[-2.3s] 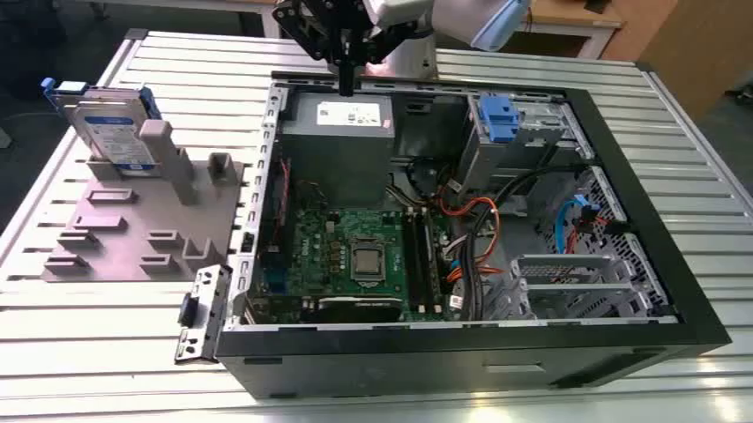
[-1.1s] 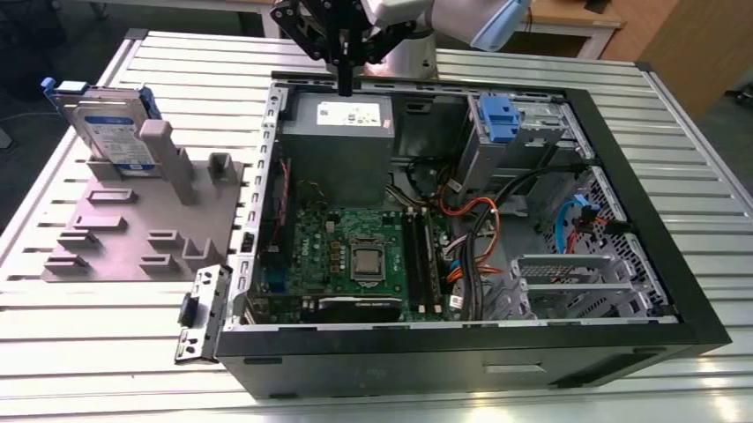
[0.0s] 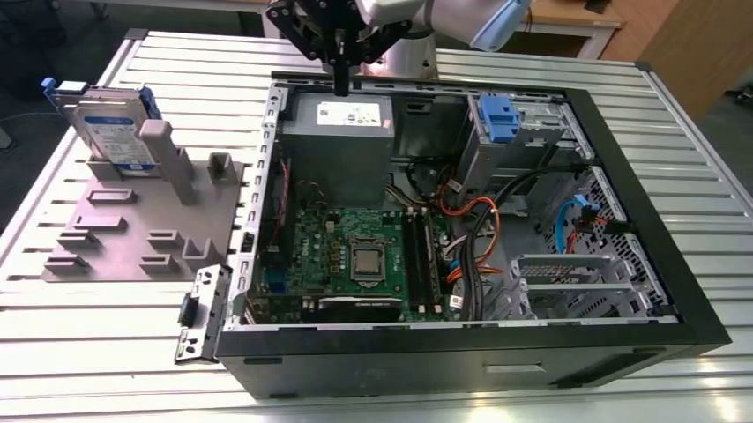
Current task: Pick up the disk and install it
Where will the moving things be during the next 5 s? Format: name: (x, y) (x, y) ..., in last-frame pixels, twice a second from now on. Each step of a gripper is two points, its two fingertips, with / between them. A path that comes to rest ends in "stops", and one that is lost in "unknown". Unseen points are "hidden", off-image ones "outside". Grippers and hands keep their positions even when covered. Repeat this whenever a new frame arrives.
gripper: (342, 91)/(342, 91) (341, 91)/(340, 91) (340, 91)/(339, 91) (338, 91)/(338, 91) (337, 91)/(336, 91) (335, 91)/(334, 91) (332, 91)/(332, 91) stops

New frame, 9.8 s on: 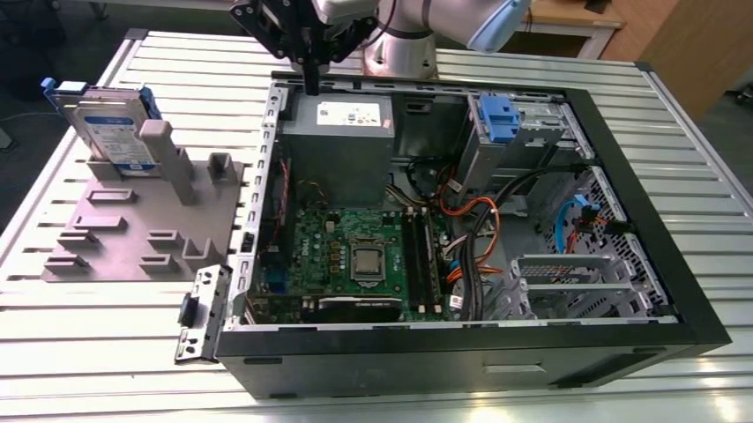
gripper: (314, 90)/(314, 90) (312, 90)/(312, 90) (311, 90)/(311, 90) (309, 90)/(308, 90) (307, 90)/(306, 90) (300, 90)/(300, 89) (295, 89)/(294, 89) stops

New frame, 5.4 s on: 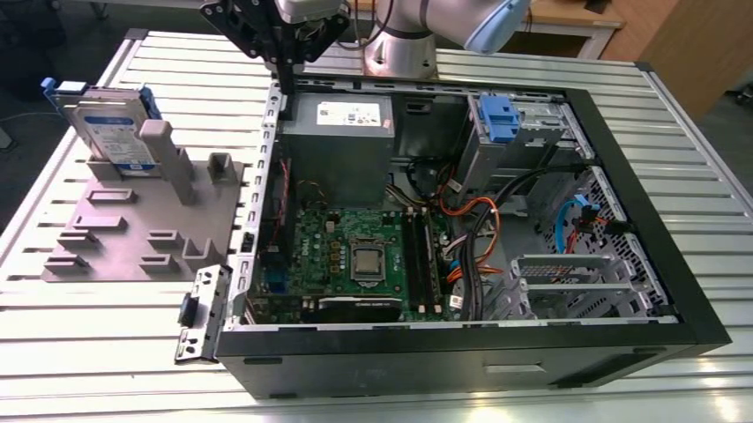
gripper: (290, 90)/(290, 90) (290, 90)/(289, 90) (287, 90)/(287, 89) (285, 89)/(285, 89) (283, 89)/(283, 89) (281, 89)/(281, 89) (279, 89)/(279, 89) (277, 89)/(277, 89) stops

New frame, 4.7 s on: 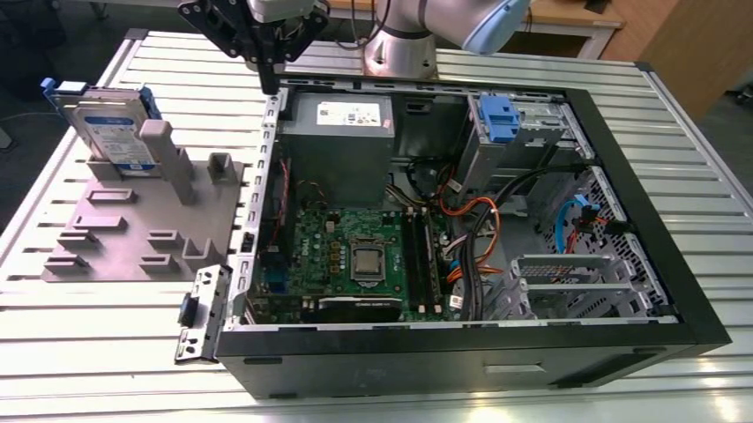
gripper: (273, 89)/(272, 89) (271, 89)/(270, 89) (269, 89)/(268, 89) (267, 89)/(266, 89) (266, 89)/(265, 89) (265, 89)/(264, 89) (262, 89)/(261, 89) (260, 89)/(260, 89) (260, 90)/(259, 89) (258, 90)/(258, 90) (253, 89)/(253, 89)

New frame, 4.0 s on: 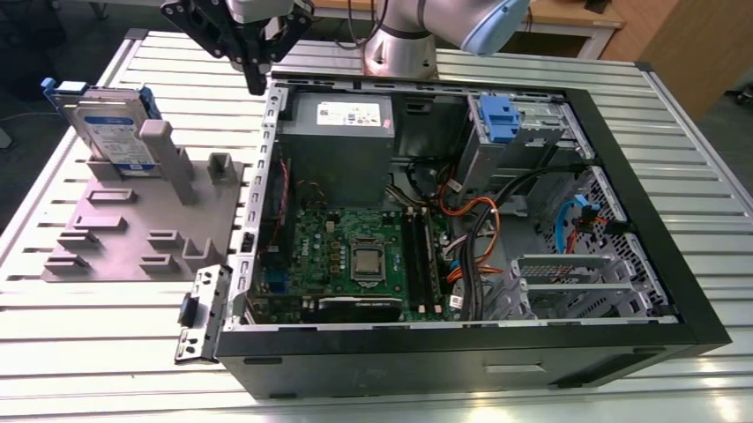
gripper: (260, 90)/(259, 89) (258, 90)/(258, 90) (253, 89)/(253, 89) (252, 89)/(251, 89) (251, 89)/(250, 89) (249, 89)/(249, 89) (247, 90)/(247, 90) (245, 90)/(244, 90) (242, 90)/(242, 90) stops

